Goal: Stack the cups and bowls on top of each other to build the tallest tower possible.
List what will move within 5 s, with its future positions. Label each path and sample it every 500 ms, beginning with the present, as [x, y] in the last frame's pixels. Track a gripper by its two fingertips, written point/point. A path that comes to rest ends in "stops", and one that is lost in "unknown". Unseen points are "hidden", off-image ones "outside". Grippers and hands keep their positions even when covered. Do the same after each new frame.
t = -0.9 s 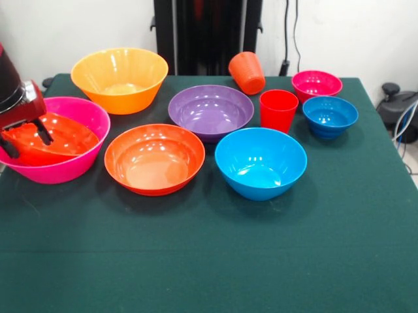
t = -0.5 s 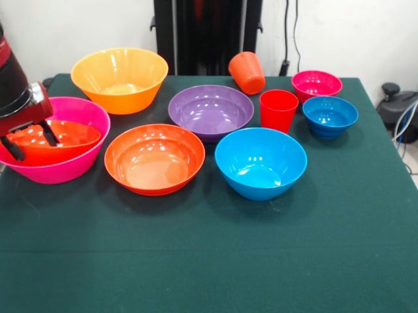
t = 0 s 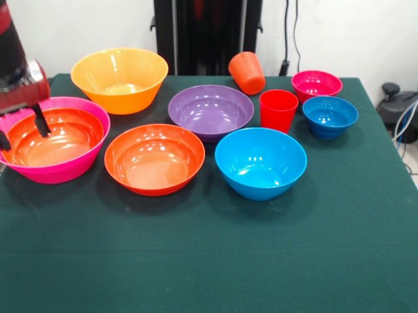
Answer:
gripper: [46, 135]/[17, 145] [4, 93]/outside outside [9, 54]/outside [59, 60]/[28, 69] [87, 62]/[59, 71] [108, 70]/[82, 78] [116, 68]/[91, 74] [109, 53]/[85, 55] [97, 45]/[73, 44] [97, 52]/[74, 50]

